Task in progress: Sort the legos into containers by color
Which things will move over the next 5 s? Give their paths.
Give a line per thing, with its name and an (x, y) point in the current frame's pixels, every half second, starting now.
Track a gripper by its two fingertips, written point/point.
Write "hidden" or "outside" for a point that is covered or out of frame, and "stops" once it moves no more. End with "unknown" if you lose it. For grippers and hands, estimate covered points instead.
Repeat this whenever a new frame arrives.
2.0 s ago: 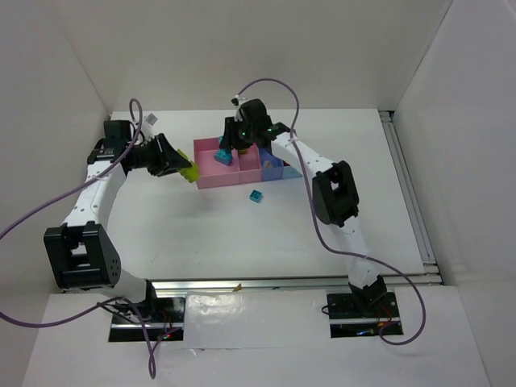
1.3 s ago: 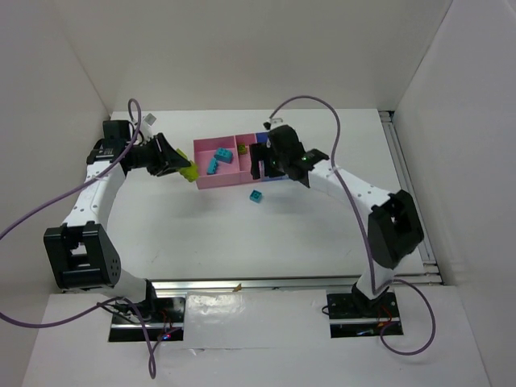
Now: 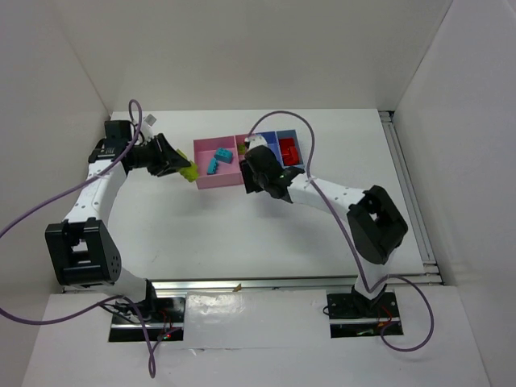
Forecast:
long lime green brick: (188, 170) (189, 170) (198, 171) (221, 175) (224, 176) (225, 176) (223, 177) (219, 178) (218, 186) (222, 189) (228, 189)
small lime green brick: (193, 168) (195, 168) (203, 168) (225, 170) (229, 171) (234, 169) (244, 158) (244, 145) (247, 158) (248, 160) hidden
narrow lime green brick: (181, 156) (182, 156) (191, 156) (214, 157) (219, 158) (220, 158) (219, 158) (215, 160) (215, 167) (220, 170) (226, 170)
robot's left gripper: (182, 168)/(188, 164) (181, 169)/(187, 165) (195, 167)/(199, 164) (219, 168)/(220, 167) (224, 170)/(225, 169) (226, 171)/(227, 170) (223, 168)/(224, 167) (218, 175)/(221, 173) (217, 180)/(220, 179) (224, 182)/(226, 181) (230, 181)/(231, 181)
robot's right gripper: (246, 183)/(259, 179) (211, 159)/(230, 153) (240, 146)/(258, 142) (232, 172)/(239, 167) (232, 175)/(234, 171) (231, 174)/(232, 173) (250, 159)/(254, 159) (245, 151)/(253, 151) (242, 154)/(258, 152) (234, 144)/(246, 139) (226, 169)/(229, 165)

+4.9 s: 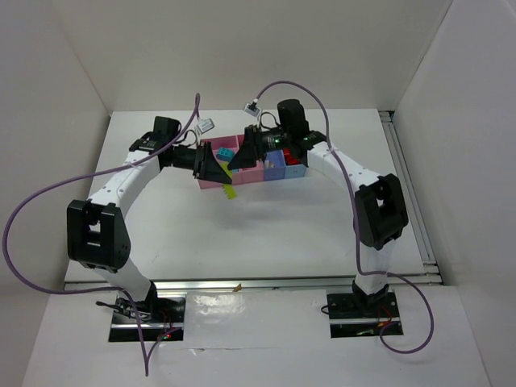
long lime green brick: (228, 189) (228, 189) (228, 189) (218, 178) (217, 171) (222, 167) (226, 164) (235, 186) (247, 215) (253, 230) (254, 234)
narrow lime green brick: (227, 170) (226, 169) (241, 147) (245, 146) (251, 153) (252, 156) hidden hidden (252, 156) stops
robot's left gripper: (230, 181)/(231, 181) (229, 180)/(231, 180) (228, 181)/(231, 181) (213, 171)/(219, 169) (213, 165)/(219, 162) (218, 160)/(223, 157) (225, 157)/(228, 155) (231, 168)/(234, 167) (252, 214)/(256, 213) (251, 224)/(258, 222) (250, 223)/(262, 220)
robot's right gripper: (227, 167)/(232, 163) (226, 169)/(227, 167) (240, 148)/(244, 148) (244, 140)/(252, 141) (244, 149)/(261, 148) (240, 146)/(256, 142) (229, 170)/(237, 164) (232, 182)/(235, 180) (253, 226)/(257, 225) (262, 226)/(263, 225) (263, 225)/(266, 224)

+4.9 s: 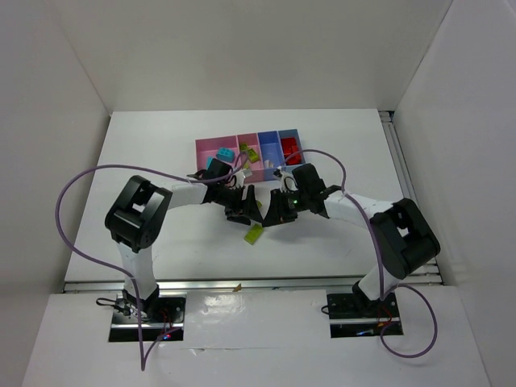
long lime green brick: (254, 234) (254, 234) (254, 234) (254, 234) (254, 234) (254, 234) (254, 234) (254, 234) (253, 232) hidden (253, 160)
square lime green brick: (257, 205) (258, 201) (258, 202) (259, 203) hidden hidden hidden (255, 166) stops
robot's left gripper: (250, 223)/(262, 220) (237, 217)/(252, 215) (203, 207)/(220, 207) (191, 203)/(208, 200) (189, 206)/(210, 203) (191, 214)/(215, 213) (198, 220)/(221, 220) (230, 222)/(252, 229) (243, 234)/(257, 240) (256, 192)/(264, 194) (254, 158)/(262, 158)
robot's right gripper: (262, 225)/(265, 224) (265, 217)/(281, 215) (248, 198)/(269, 190) (255, 203)/(263, 199) (244, 169)/(253, 166) (237, 156)/(246, 154) (239, 154)/(257, 150) (279, 141)/(304, 140) (323, 158)/(349, 164) (329, 156)/(354, 163) (339, 157)/(365, 165)

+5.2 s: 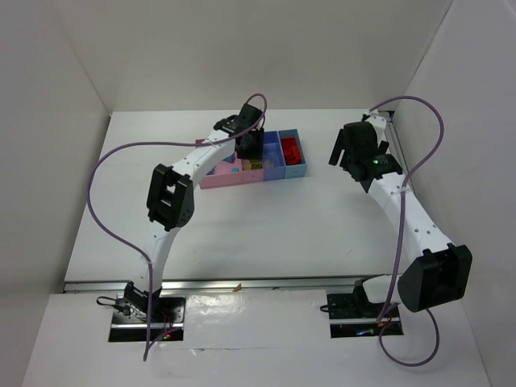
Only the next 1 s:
robot's left gripper: (250, 159)/(261, 159) (244, 150)/(267, 150) (228, 123)/(255, 124)
robot's right gripper: (340, 158)/(366, 166) (345, 159)/(372, 170) (347, 164)/(372, 177)

